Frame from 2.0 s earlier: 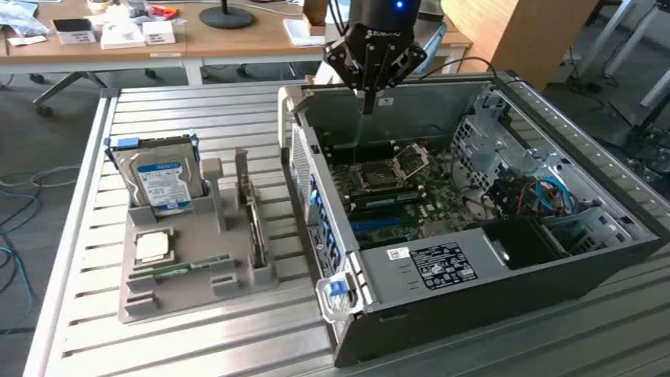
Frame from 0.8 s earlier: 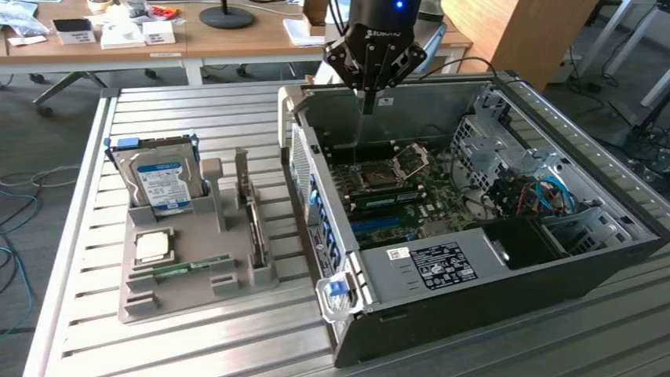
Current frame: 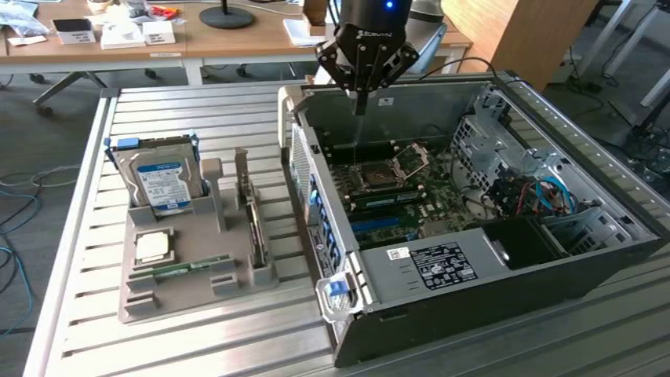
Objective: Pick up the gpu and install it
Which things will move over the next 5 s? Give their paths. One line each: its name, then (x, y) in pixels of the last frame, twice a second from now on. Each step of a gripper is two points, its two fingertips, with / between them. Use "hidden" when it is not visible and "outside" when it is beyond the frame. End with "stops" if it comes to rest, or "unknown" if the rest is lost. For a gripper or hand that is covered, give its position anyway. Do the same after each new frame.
gripper: (358, 110)/(357, 110) (350, 110)/(350, 110) (343, 111)/(342, 111) (335, 112)/(335, 112) (328, 113)/(327, 113) (320, 114)/(320, 114) (311, 115)/(311, 115) (301, 116)/(300, 116) (290, 117)/(290, 117) (280, 118)/(279, 118) (269, 119)/(269, 119)

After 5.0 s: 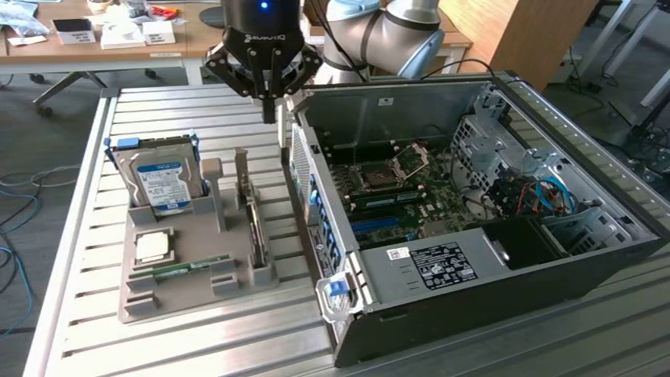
gripper: (269, 119)/(269, 119) (260, 121)/(259, 121) (252, 122)/(251, 122) (249, 122)/(249, 122) (245, 123)/(244, 123) (244, 124)/(244, 124) (245, 129)/(245, 129) (246, 135)/(246, 135) (247, 142)/(246, 142) (247, 147)/(247, 147) (247, 150)/(247, 150)

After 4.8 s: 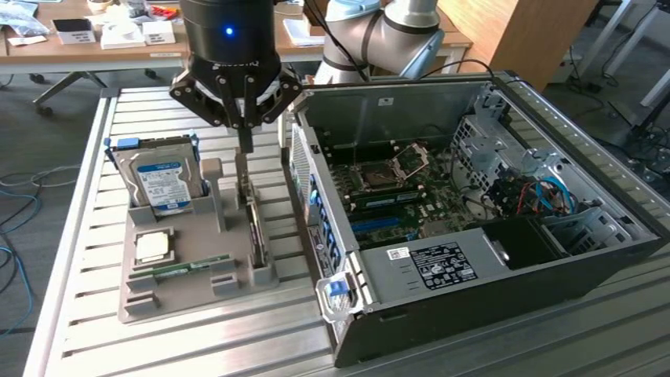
gripper: (247, 149)/(247, 149) (247, 151)/(247, 151) (247, 152)/(247, 152) (246, 153)/(245, 153) (245, 153)/(244, 153) (245, 153)/(244, 153) (245, 153)/(244, 153) (253, 152)/(236, 153) (261, 151)/(227, 153) stops

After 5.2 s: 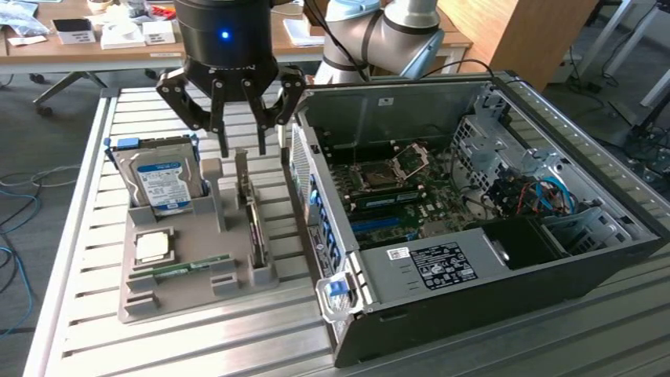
gripper: (261, 151)/(227, 154) (261, 154)/(228, 157) (261, 156)/(228, 159) (261, 158)/(229, 160) (261, 159)/(229, 161) (261, 159)/(229, 162) (262, 160)/(229, 163) (262, 162)/(229, 164) stops

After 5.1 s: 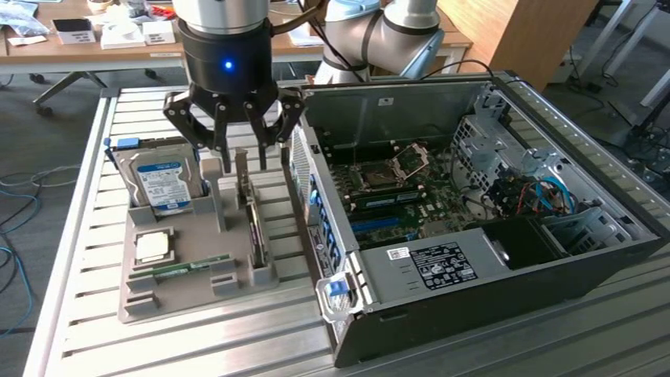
gripper: (262, 166)/(230, 169) (262, 169)/(230, 172) (262, 171)/(231, 174) (262, 173)/(231, 175) (263, 174)/(231, 177) (263, 175)/(232, 178) (263, 177)/(232, 180) (263, 179)/(232, 181) (263, 180)/(232, 183) stops

